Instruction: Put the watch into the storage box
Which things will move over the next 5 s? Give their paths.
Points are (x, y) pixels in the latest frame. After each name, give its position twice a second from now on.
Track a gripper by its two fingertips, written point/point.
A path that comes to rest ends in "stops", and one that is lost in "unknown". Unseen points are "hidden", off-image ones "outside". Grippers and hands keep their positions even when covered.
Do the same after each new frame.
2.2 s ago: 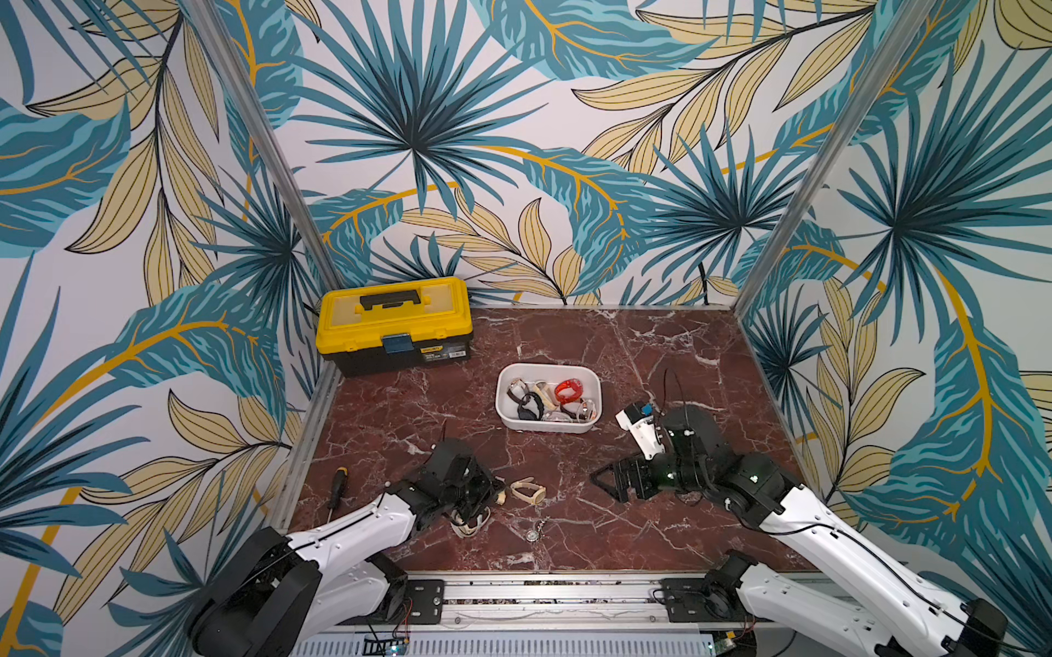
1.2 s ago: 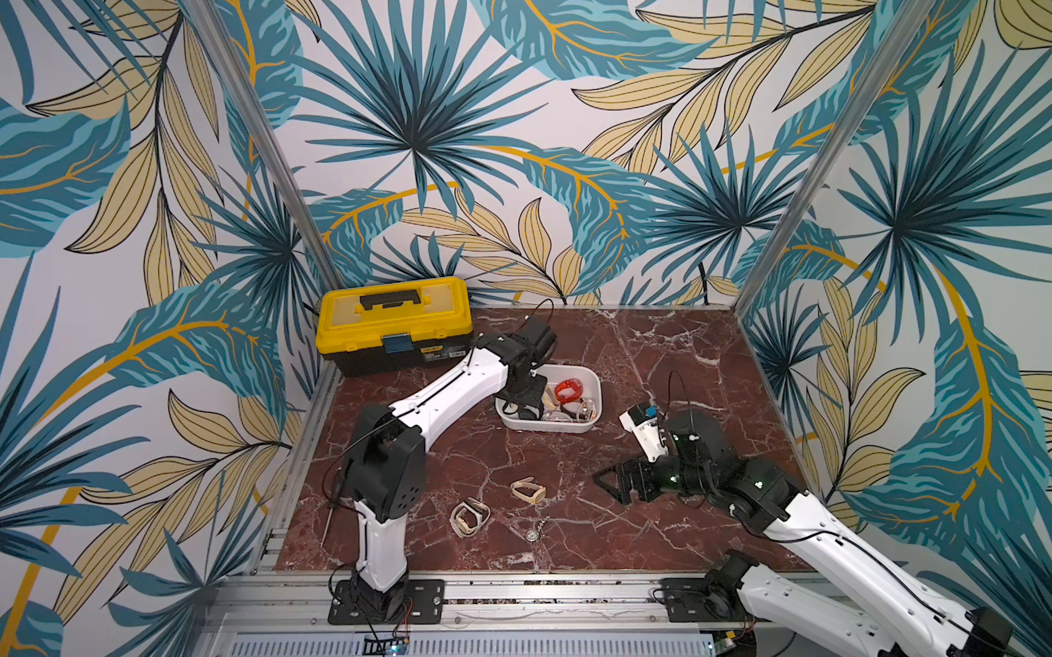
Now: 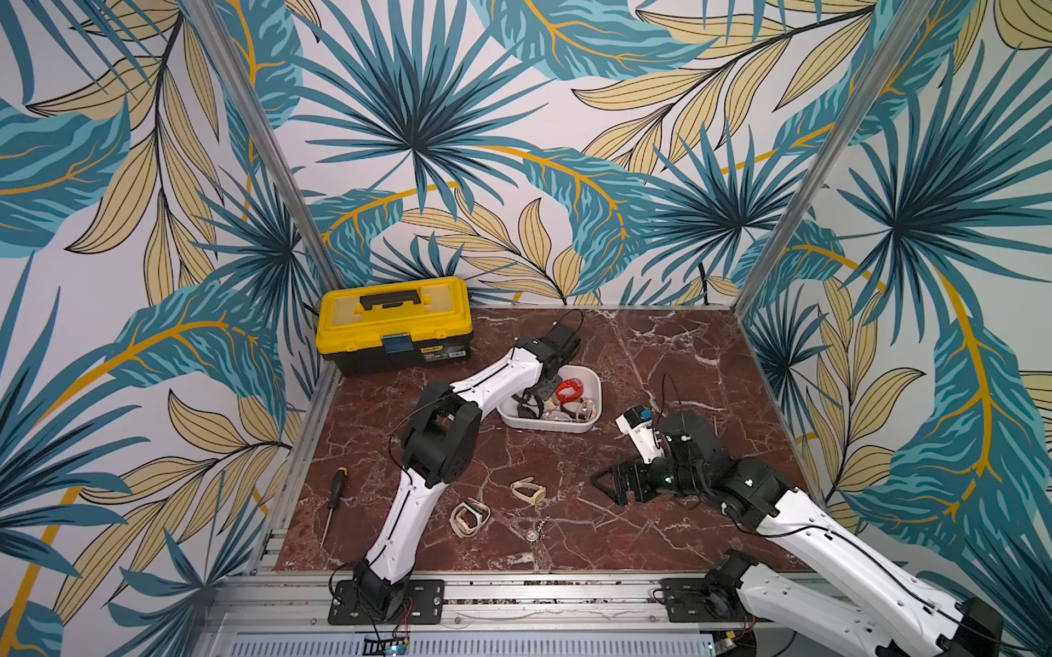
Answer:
tan strap watch: (528, 491) (528, 491) (528, 491) (528, 491) (528, 491) (528, 491) (531, 493) (536, 498) (542, 454) (555, 412) (563, 396)
robot's left gripper: (531, 380)/(532, 381) (524, 380)/(536, 389) (513, 364)/(537, 376) (477, 415)/(520, 433) (465, 466)/(507, 486) (461, 461)/(504, 483) (460, 460)/(503, 482) (458, 460)/(502, 481) (461, 461)/(504, 483) (467, 457)/(510, 482) (469, 452)/(512, 478)
robot's right gripper: (592, 481)/(623, 468) (592, 481)/(623, 468) (588, 475)/(620, 464) (552, 472)/(580, 468) (526, 484)/(556, 483) (532, 487)/(560, 490) (534, 493)/(553, 495) (544, 495)/(552, 496) (549, 461)/(555, 461) (573, 393)/(578, 393) (571, 393)/(576, 393)

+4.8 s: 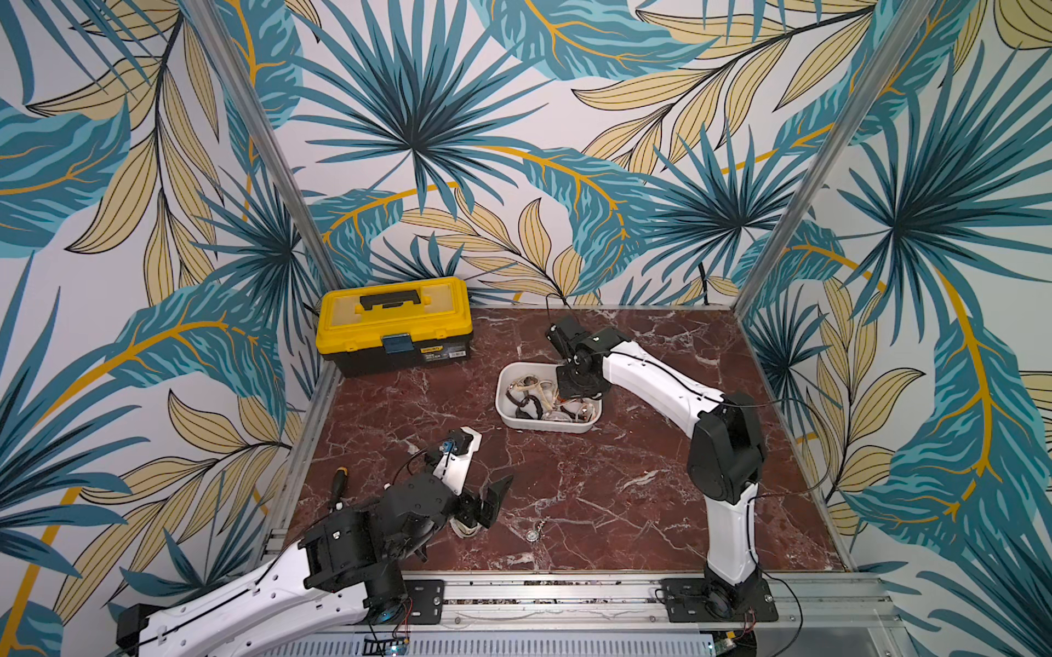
tan strap watch: (567, 397) (557, 394) (548, 397) (544, 395) stops
robot's left gripper: (470, 452)/(512, 478) (469, 452)/(512, 478) (471, 452)/(513, 478) (469, 451)/(512, 477) (462, 452)/(507, 473) (457, 456)/(503, 471) (454, 457)/(500, 472) (453, 458)/(499, 473) (453, 458)/(498, 473) (452, 458)/(498, 473) (447, 476)/(492, 481)
robot's right gripper: (574, 390)/(580, 390) (563, 395)/(568, 394) (555, 398)/(568, 397) (554, 391)/(572, 389) (549, 390)/(567, 389) (533, 396)/(548, 395) (535, 402)/(542, 401) (540, 401)/(542, 401) (540, 405)/(546, 404) (531, 397)/(549, 395) (552, 417)/(588, 410)

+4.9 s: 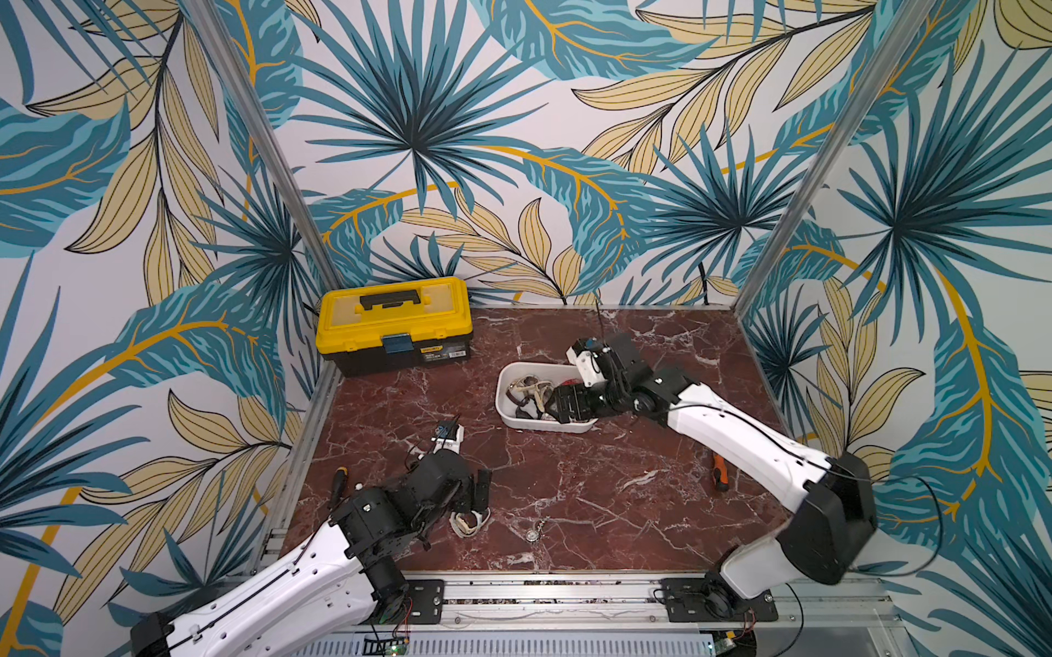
thin white strap watch: (465, 519) hidden (465, 519) (465, 519) hidden hidden hidden hidden (549, 389) stops
robot's left gripper: (445, 470)/(491, 476) (456, 517)/(499, 514) (468, 521)/(504, 516) (472, 518)/(502, 514) (482, 516)/(492, 515) (479, 514)/(482, 513) (516, 449)/(518, 449) (559, 395)/(561, 395) (565, 374)/(567, 374) (560, 383)/(567, 382) (556, 374)/(577, 371)
robot's right gripper: (546, 409)/(582, 403) (572, 463)/(606, 449) (583, 489)/(613, 471) (584, 506)/(609, 481) (582, 505)/(609, 481) (579, 506)/(606, 482) (580, 503)/(608, 479) (590, 495)/(621, 471) stops

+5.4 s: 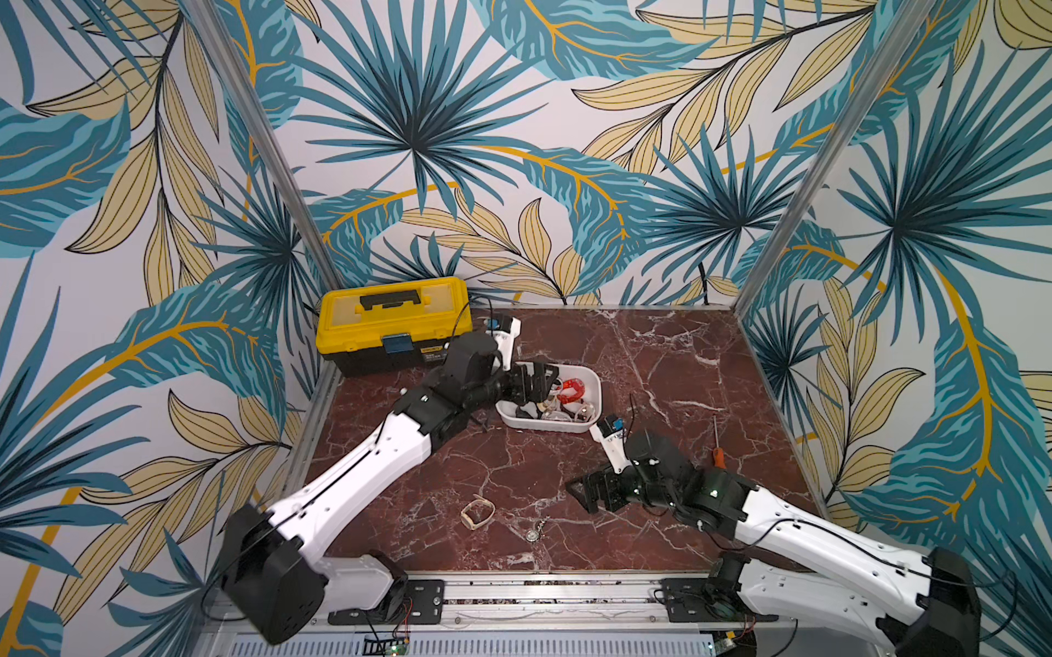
beige strap watch: (477, 512) (477, 512) (477, 512) (477, 512) (477, 512) (477, 512) (476, 509) (480, 491) (499, 437) (516, 408) (524, 398)
robot's left gripper: (518, 367)/(557, 371) (462, 438)/(503, 451) (434, 457)/(476, 467) (424, 477)/(467, 478) (405, 501)/(453, 504) (393, 511)/(442, 521) (395, 511)/(443, 523) (396, 504)/(444, 516) (413, 484)/(460, 498) (428, 474)/(474, 490) (429, 474)/(475, 490)
robot's right gripper: (567, 486)/(599, 470) (503, 483)/(531, 471) (481, 501)/(503, 491) (481, 509)/(501, 498) (482, 507)/(500, 498) (480, 507)/(493, 499) (483, 504)/(485, 503) (486, 498)/(488, 497) (498, 440)/(500, 440) (539, 400)/(541, 400) (532, 403)/(534, 403)

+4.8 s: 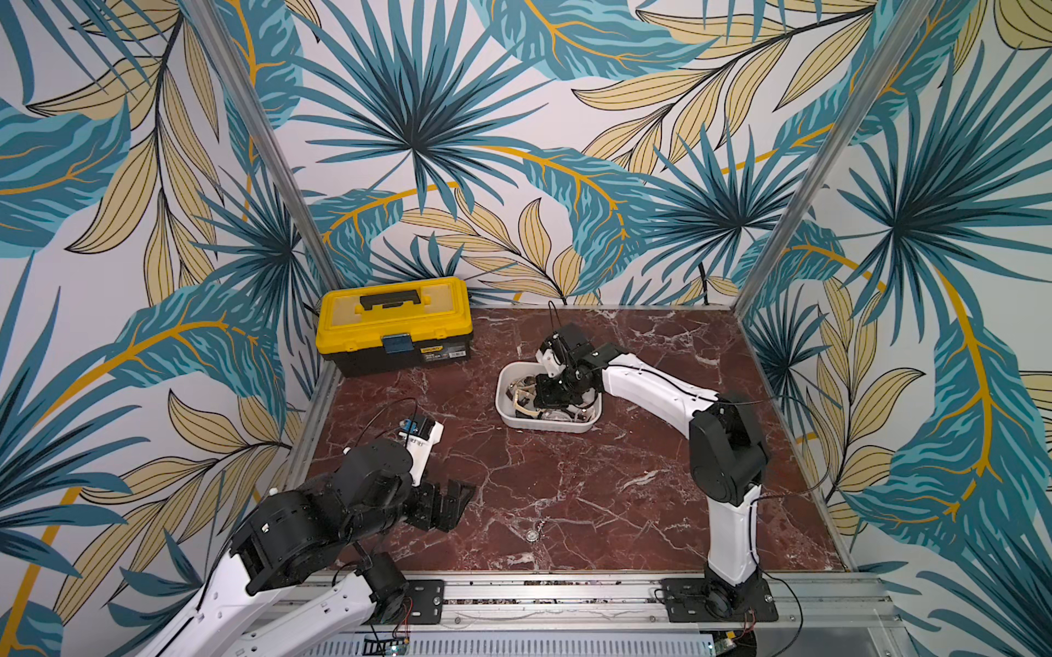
robot's left gripper: (429, 474)/(475, 490) (429, 475)/(475, 491) (429, 476)/(475, 492) (429, 476)/(475, 492) (430, 476)/(476, 492) (436, 473)/(481, 488) (485, 493)/(524, 509) (514, 522)/(552, 548) (525, 514)/(550, 532) (537, 519)/(542, 524) (548, 511)/(550, 513)
robot's right gripper: (535, 404)/(537, 404) (529, 403)/(531, 403) (525, 402)/(527, 402) (520, 402)/(531, 402) (523, 396)/(536, 396) (530, 402)/(546, 402) (561, 457)/(594, 452) (597, 505)/(628, 491) (620, 512)/(651, 497) (618, 512)/(650, 498) (611, 506)/(644, 492)

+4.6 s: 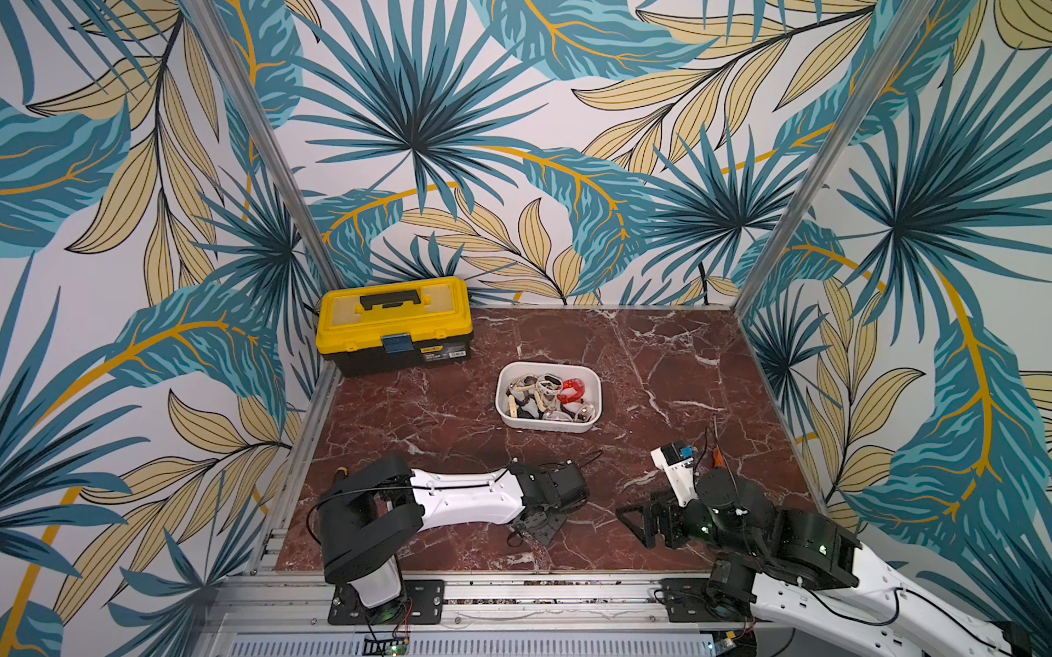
robot's left gripper: (538, 520)/(542, 523) (551, 506)/(553, 508) (563, 412)/(565, 414) (565, 368)/(566, 369) (568, 381)/(570, 383) (563, 386)/(581, 401) (526, 335)/(569, 359) (396, 357)/(440, 346) (370, 382)/(414, 370) (379, 403)/(423, 398) (384, 397)/(427, 393)
robot's right gripper: (617, 512)/(650, 498) (610, 505)/(643, 491) (612, 494)/(646, 479) (611, 487)/(647, 473) (611, 486)/(648, 472) (611, 485)/(648, 471) (608, 458)/(651, 450) (632, 376)/(673, 387) (676, 372)/(717, 386) (664, 382)/(708, 389) (663, 393)/(706, 398)

